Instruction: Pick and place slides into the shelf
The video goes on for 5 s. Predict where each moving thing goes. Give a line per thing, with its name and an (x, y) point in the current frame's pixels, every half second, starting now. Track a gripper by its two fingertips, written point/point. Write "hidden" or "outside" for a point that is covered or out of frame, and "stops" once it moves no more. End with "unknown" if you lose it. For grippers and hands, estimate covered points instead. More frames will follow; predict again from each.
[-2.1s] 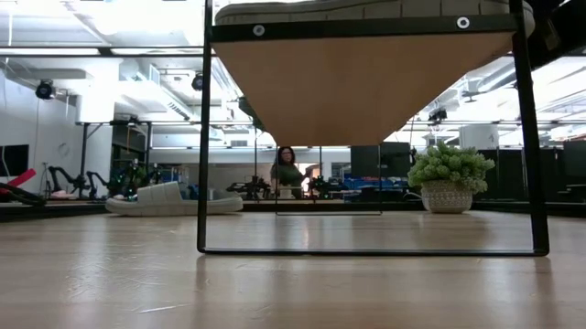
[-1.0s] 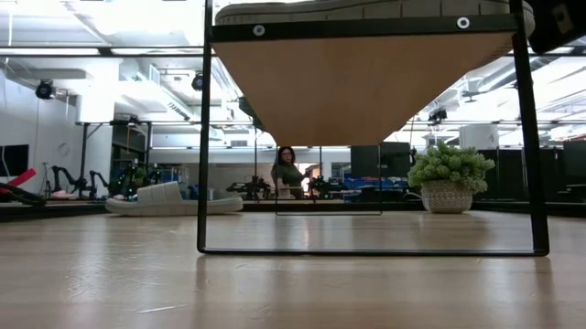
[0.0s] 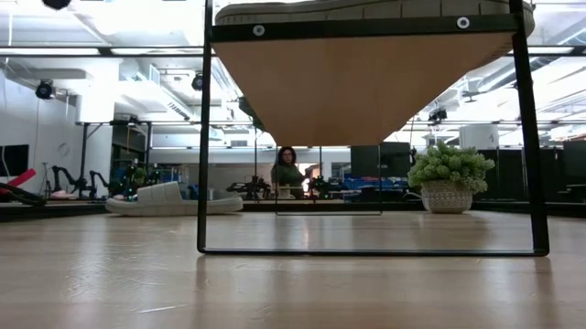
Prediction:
left gripper: outside (120, 6)/(114, 33) (122, 38)/(109, 58) (112, 0)/(126, 15) outside outside (199, 71)/(184, 85) (191, 124)/(176, 138) (167, 150)/(150, 156) (148, 170)/(129, 170) (147, 171)/(129, 173)

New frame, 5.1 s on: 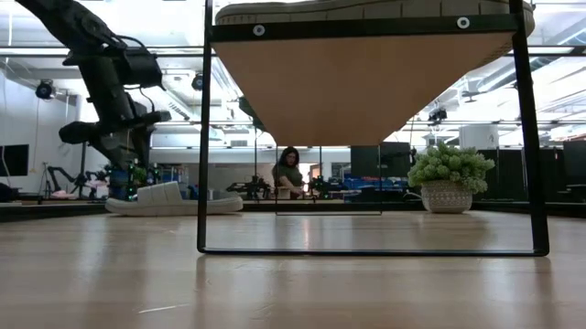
beige slide sandal: (173, 202) (173, 202) (173, 202) (174, 203) (179, 202) (185, 202) (187, 199) (187, 194) (188, 188) (187, 170) (189, 136)
left gripper: (146, 172)/(129, 174) (156, 182)/(136, 186) (157, 185)/(138, 191) (159, 187)/(140, 195) (165, 186)/(146, 195) (171, 185)/(152, 195) (173, 180)/(157, 190) (174, 171)/(159, 181) (174, 163)/(162, 173) (174, 143)/(164, 154) (172, 114)/(166, 124)

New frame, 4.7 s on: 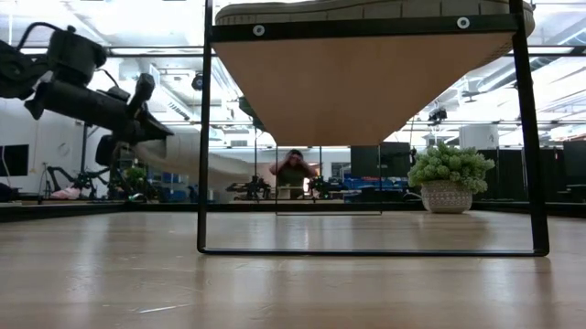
beige slide sandal: (188, 160) (190, 120) (187, 72) (181, 22) (165, 1) hidden (247, 4) hidden hidden hidden hidden
left gripper: (174, 134)/(166, 144) (171, 100)/(167, 111) (161, 57)/(159, 68) (146, 11)/(147, 22) outside outside outside outside outside outside outside

